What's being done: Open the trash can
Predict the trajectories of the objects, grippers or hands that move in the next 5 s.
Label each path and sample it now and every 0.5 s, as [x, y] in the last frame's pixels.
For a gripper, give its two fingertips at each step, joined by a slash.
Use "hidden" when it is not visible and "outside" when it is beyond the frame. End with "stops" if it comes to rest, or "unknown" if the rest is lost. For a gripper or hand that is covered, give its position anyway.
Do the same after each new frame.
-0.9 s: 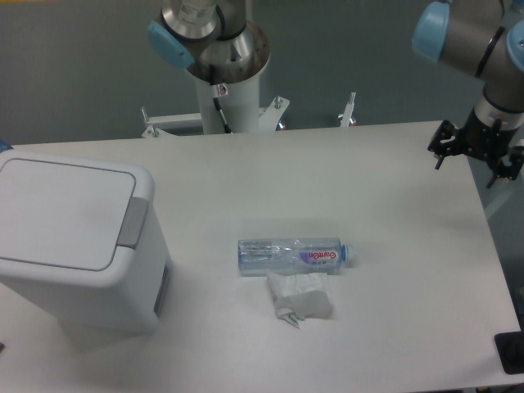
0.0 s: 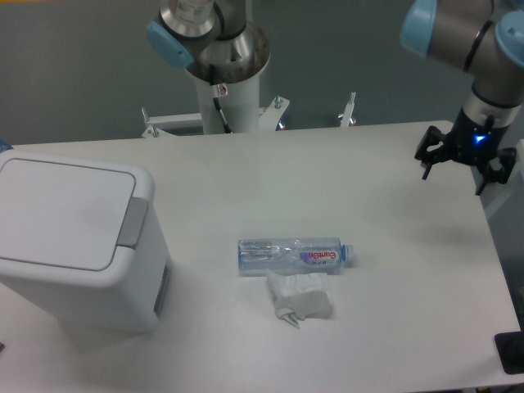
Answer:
white trash can lid: [62, 213] [62, 213] [62, 213] [62, 213] [62, 213] [62, 213] [62, 213] [43, 198] [5, 174] [5, 182] [6, 185]
gripper: [473, 193]/[424, 178] [472, 208]/[423, 209] [394, 238]/[339, 234] [305, 249]/[246, 242] [225, 254]/[162, 242] [205, 250]/[143, 238] [196, 252]/[135, 239] [194, 251]/[134, 239] [196, 250]/[136, 237] [259, 239]/[196, 231] [403, 230]/[346, 228]

